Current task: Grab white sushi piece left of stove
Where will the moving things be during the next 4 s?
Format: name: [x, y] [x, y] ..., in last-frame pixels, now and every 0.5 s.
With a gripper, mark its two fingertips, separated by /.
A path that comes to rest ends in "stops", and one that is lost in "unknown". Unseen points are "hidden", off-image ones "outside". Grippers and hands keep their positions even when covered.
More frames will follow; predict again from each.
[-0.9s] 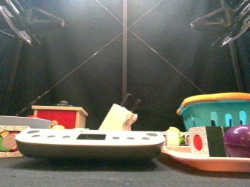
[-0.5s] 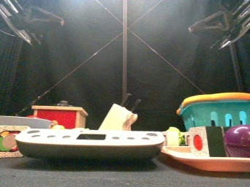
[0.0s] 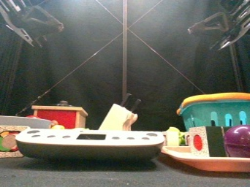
left gripper: [62, 28]/[41, 47] [58, 27]/[44, 40] [59, 43]/[48, 43] [41, 59]/[37, 59] [13, 77]/[9, 79] outside outside outside outside
right gripper: [189, 30]/[210, 49] [187, 34]/[209, 51] [187, 36]/[209, 52] [187, 36]/[209, 53] [187, 41]/[209, 55] [186, 44]/[208, 58] [186, 47]/[208, 59] stops

